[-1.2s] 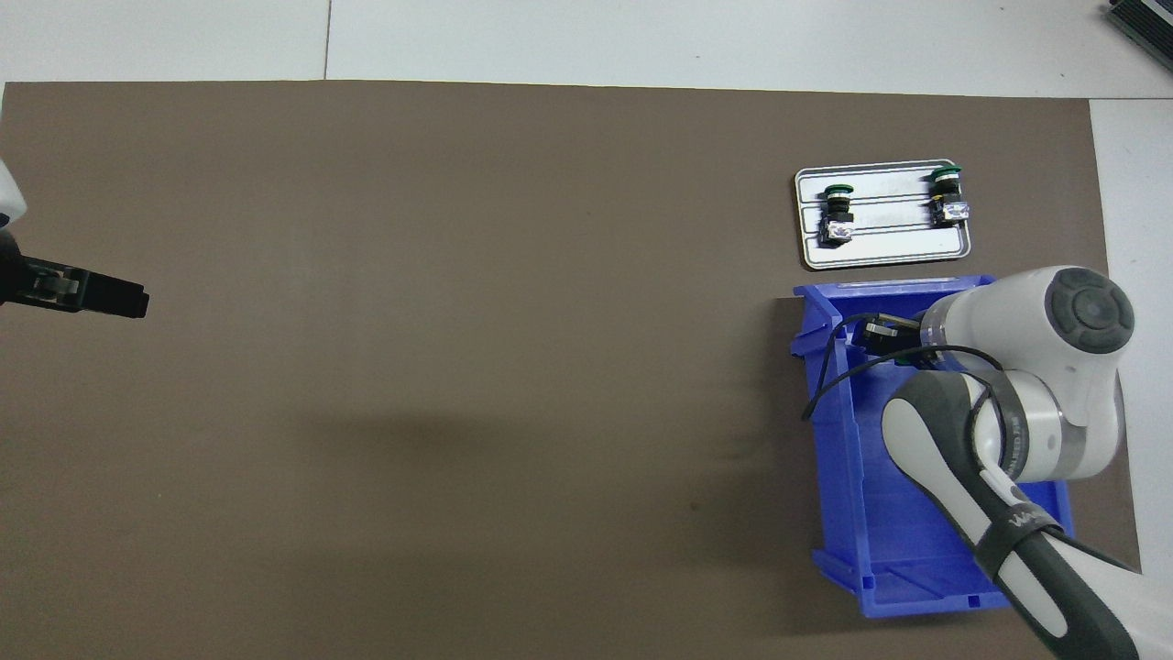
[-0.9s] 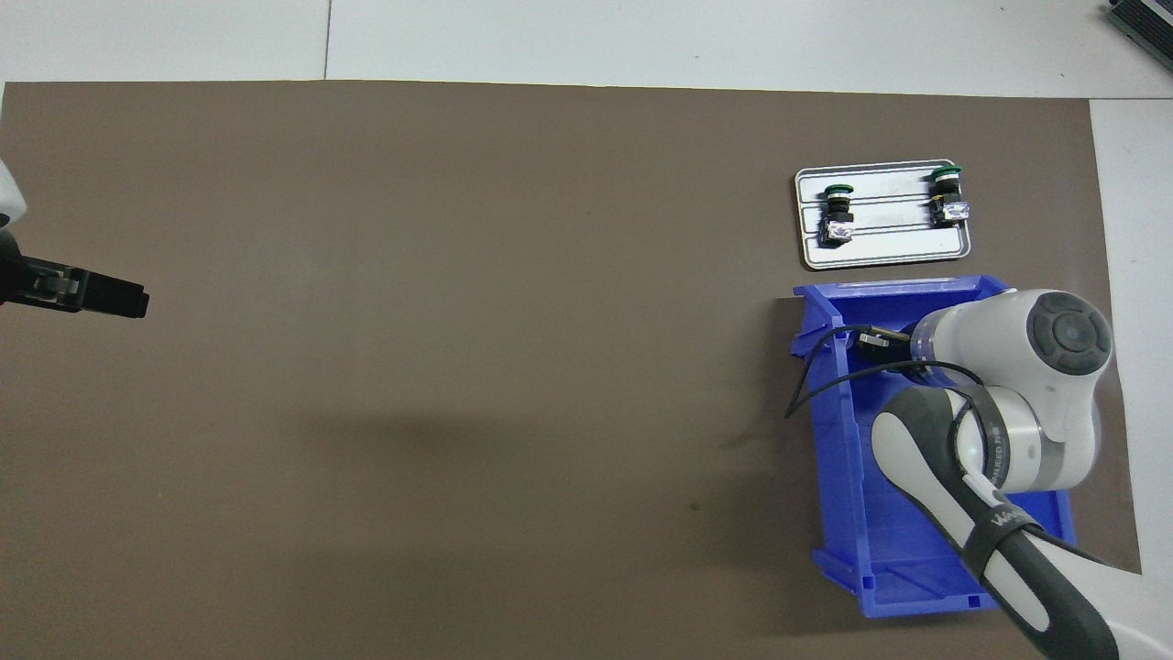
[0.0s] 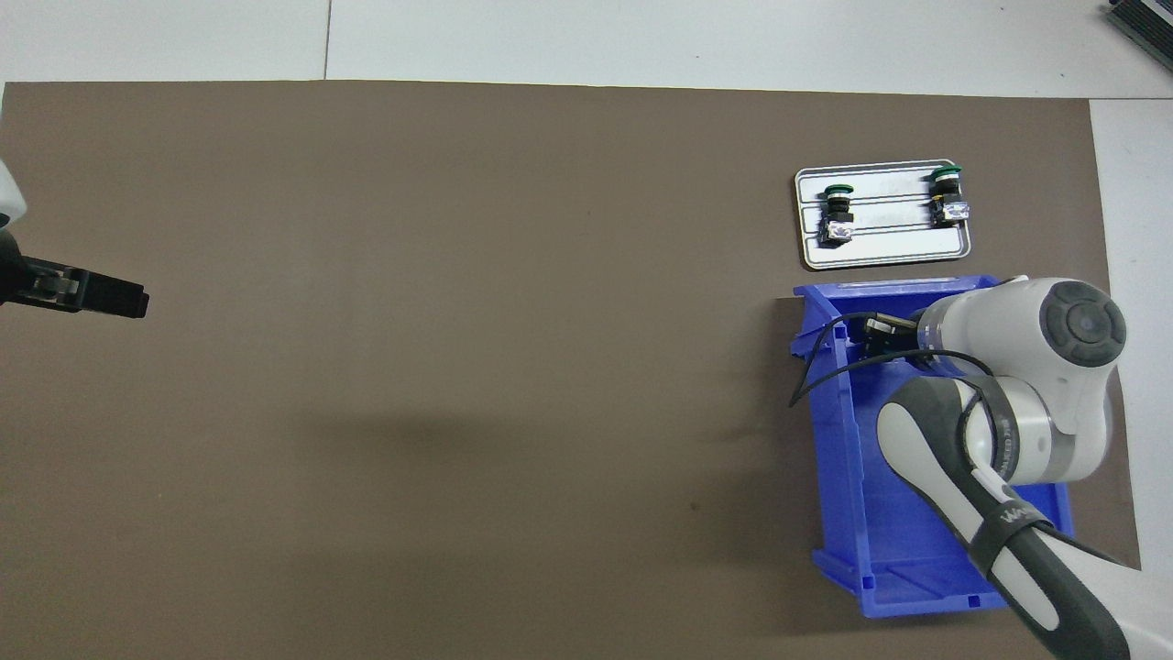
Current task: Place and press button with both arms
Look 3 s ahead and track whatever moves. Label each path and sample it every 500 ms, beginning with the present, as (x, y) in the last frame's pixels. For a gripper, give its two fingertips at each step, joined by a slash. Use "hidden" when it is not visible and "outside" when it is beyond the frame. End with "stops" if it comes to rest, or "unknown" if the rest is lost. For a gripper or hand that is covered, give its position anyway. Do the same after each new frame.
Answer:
robot's right gripper: (910, 350)/(857, 332) (989, 312)/(921, 290) (1077, 298)/(990, 281) (1110, 287)/(1008, 279) (1125, 263)/(1026, 261) (1157, 276)/(1052, 277) (1133, 298)/(1033, 299)

